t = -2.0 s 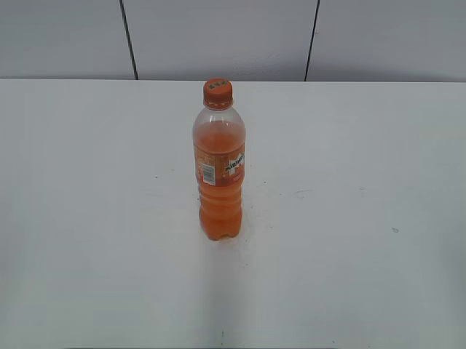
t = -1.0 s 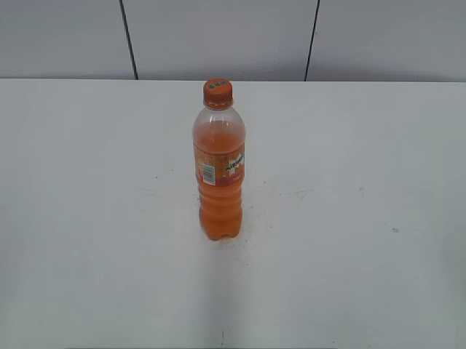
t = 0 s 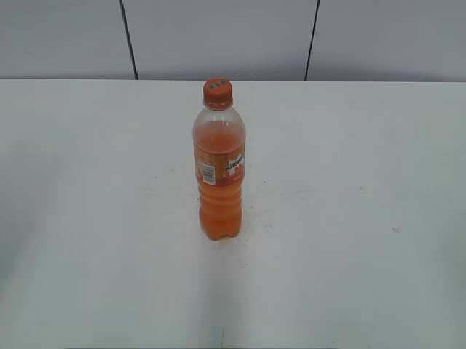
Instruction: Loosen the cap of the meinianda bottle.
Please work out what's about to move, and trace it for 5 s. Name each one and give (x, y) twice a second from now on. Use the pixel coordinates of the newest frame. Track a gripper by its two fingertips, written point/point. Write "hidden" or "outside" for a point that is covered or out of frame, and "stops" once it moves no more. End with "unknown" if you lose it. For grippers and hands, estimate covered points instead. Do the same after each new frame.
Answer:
orange bottle cap: (218, 92) (218, 92) (218, 92) (218, 92) (218, 92) (218, 92) (218, 92) (220, 92) (221, 90) (224, 89) (227, 90)
robot's left gripper: outside outside outside (37, 85)/(59, 93) (106, 134)/(110, 152) (147, 158)/(151, 184) (175, 173)/(180, 198) (199, 174)/(203, 200) (202, 164)/(209, 188) (215, 163)/(223, 189) (218, 169)/(225, 195)

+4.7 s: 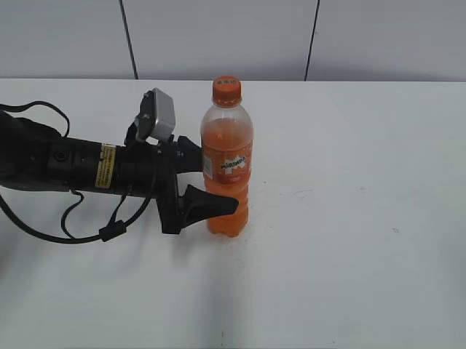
robot's right gripper: outside outside outside outside outside (351, 59)/(379, 48) (245, 71)/(271, 59) (217, 92)/(246, 82) (218, 101)/(243, 91) (223, 104)/(237, 91) (233, 103)/(222, 84)

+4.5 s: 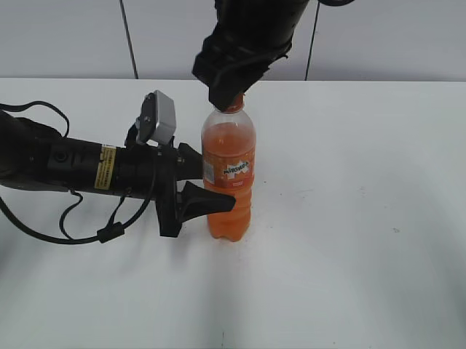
robot's right gripper: (224, 104)/(236, 91) (233, 103)/(222, 84) (226, 103)/(211, 64) (212, 74)/(248, 49) (206, 85)/(248, 78) (206, 97)/(242, 90) (217, 98)/(238, 93) (225, 104)/(226, 86) (232, 103)/(221, 84) (228, 110)/(219, 69) (213, 71)/(256, 61)

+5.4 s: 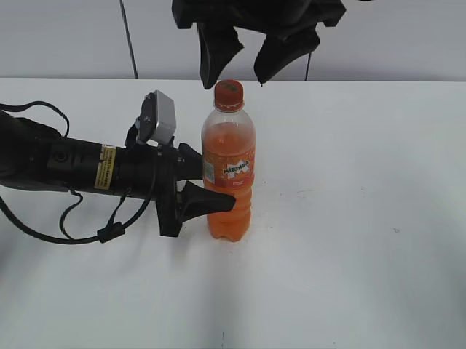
robot's right gripper: (211, 84)/(255, 78) (208, 91)/(247, 86) (216, 98)/(239, 94) (225, 105)/(228, 87) (234, 104)/(223, 84) (230, 114)/(219, 70) (207, 81)/(249, 72) (206, 82)/(247, 78) (215, 99)/(239, 95) (225, 107)/(232, 90) (235, 107)/(223, 89)

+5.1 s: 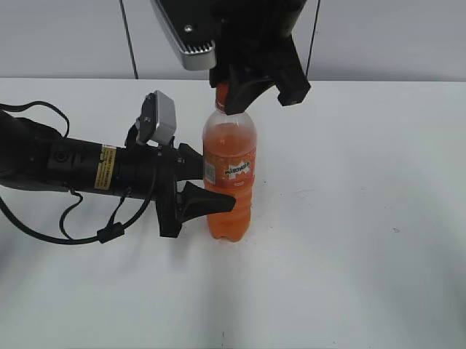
robot's right gripper: (236, 107)/(223, 88) (239, 106)/(226, 87) (237, 107)/(221, 80) (230, 96)/(232, 59) (213, 74)/(255, 67) (217, 99)/(249, 91) (222, 101)/(237, 89) (235, 105)/(226, 86) (241, 104)/(232, 85) (239, 107)/(229, 87) (237, 101)/(223, 63)

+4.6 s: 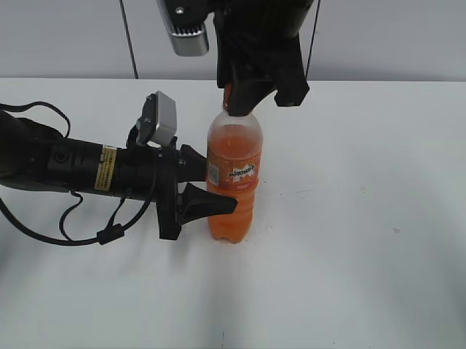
orange bottle cap: (237, 97) (236, 95) (234, 94) (233, 94) (233, 95) (233, 91) (237, 78) (240, 65) (274, 46) (337, 27) (424, 46)
robot's right gripper: (237, 107)/(228, 88) (237, 99)/(224, 60) (215, 67)/(253, 52) (215, 98)/(250, 87) (223, 96)/(243, 90) (239, 99)/(231, 80) (230, 104)/(219, 85) (217, 92)/(212, 72) (235, 58)/(252, 46) (323, 31)/(341, 24) (411, 49)/(431, 46)

